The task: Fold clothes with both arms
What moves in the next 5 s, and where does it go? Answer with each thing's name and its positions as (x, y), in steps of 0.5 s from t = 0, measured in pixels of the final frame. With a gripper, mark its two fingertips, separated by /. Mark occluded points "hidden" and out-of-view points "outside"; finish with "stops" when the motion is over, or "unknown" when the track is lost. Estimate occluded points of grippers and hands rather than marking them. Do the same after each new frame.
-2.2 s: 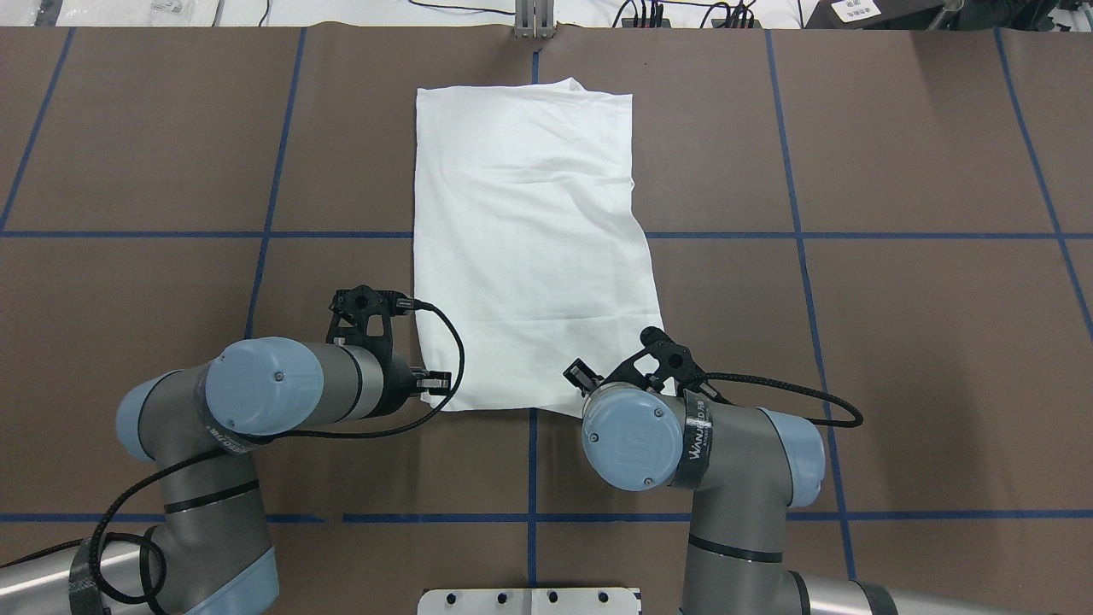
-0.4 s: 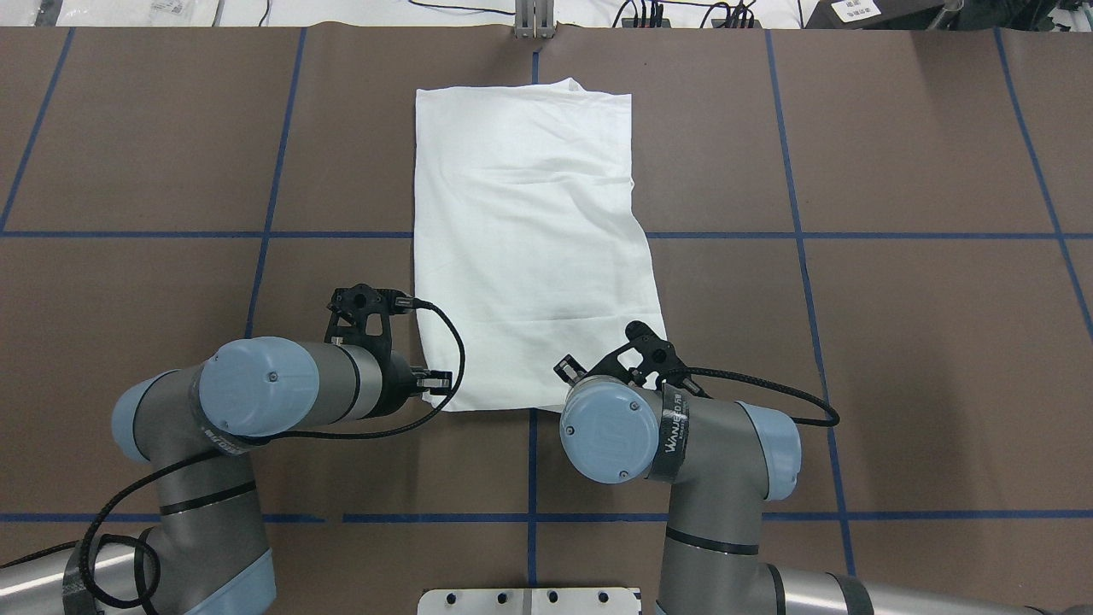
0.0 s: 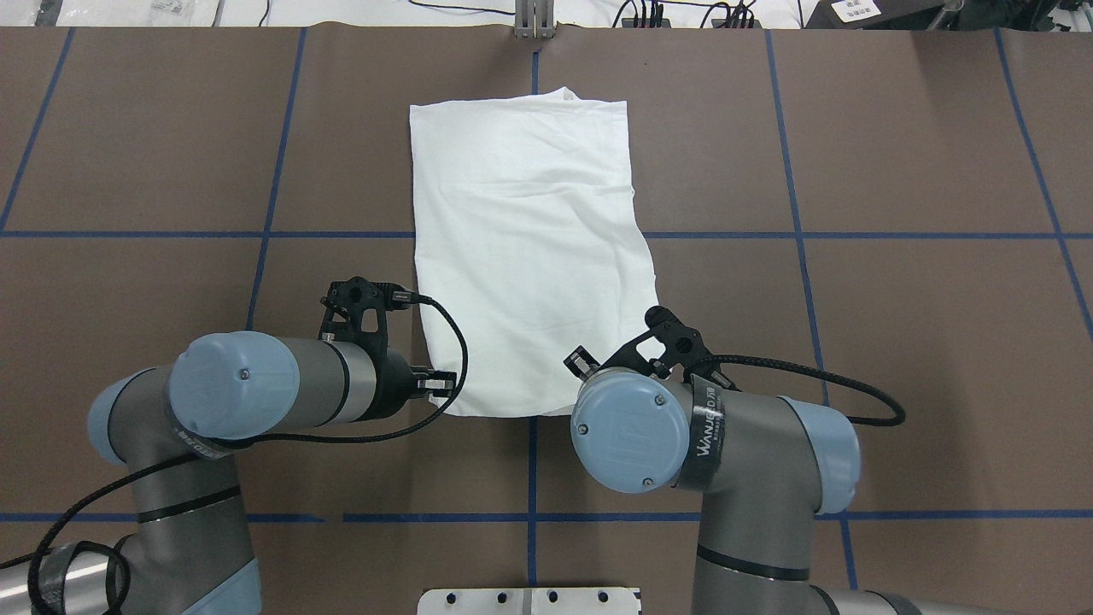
white cloth garment: (531, 258) (542, 318) (536, 311) (535, 298) (536, 287) (536, 276) stops
robot's left gripper: (444, 380)/(446, 380) (426, 407)/(428, 407) (428, 361)/(430, 361) (426, 266)/(428, 267) (451, 226)/(452, 226) (450, 199)/(452, 199) (412, 158)/(451, 167) (346, 123)/(402, 147) (338, 119)/(394, 143) (330, 112)/(387, 136) (304, 96)/(359, 123)
robot's right gripper: (607, 391)/(608, 392) (625, 431)/(627, 432) (626, 365)/(627, 367) (612, 267)/(613, 269) (607, 247)/(608, 248) (602, 240)/(604, 241) (583, 207)/(616, 228) (532, 197)/(584, 231) (509, 197)/(550, 234) (497, 199)/(530, 237) (499, 201)/(524, 232)

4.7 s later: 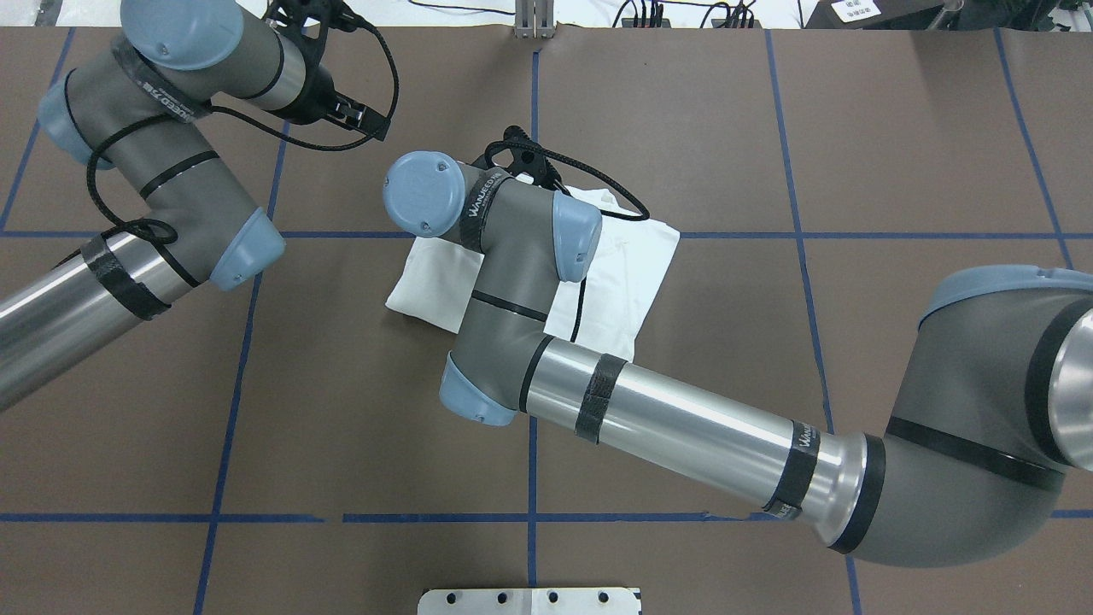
white cloth garment: (535, 270) (535, 270) (536, 267) (548, 244) stops
robot's left gripper: (324, 107)/(380, 132) (295, 91)/(349, 119) (293, 89)/(348, 118) (293, 89)/(348, 118) (292, 90)/(347, 118) (280, 95)/(335, 123) (145, 81)/(202, 121) outside outside outside outside
robot's right gripper: (500, 202)/(527, 234) (502, 205)/(521, 229) (517, 208)/(518, 209) (553, 168)/(553, 168) (550, 149)/(564, 158) (563, 105)/(616, 125) (787, 96)/(863, 95) outside outside outside outside

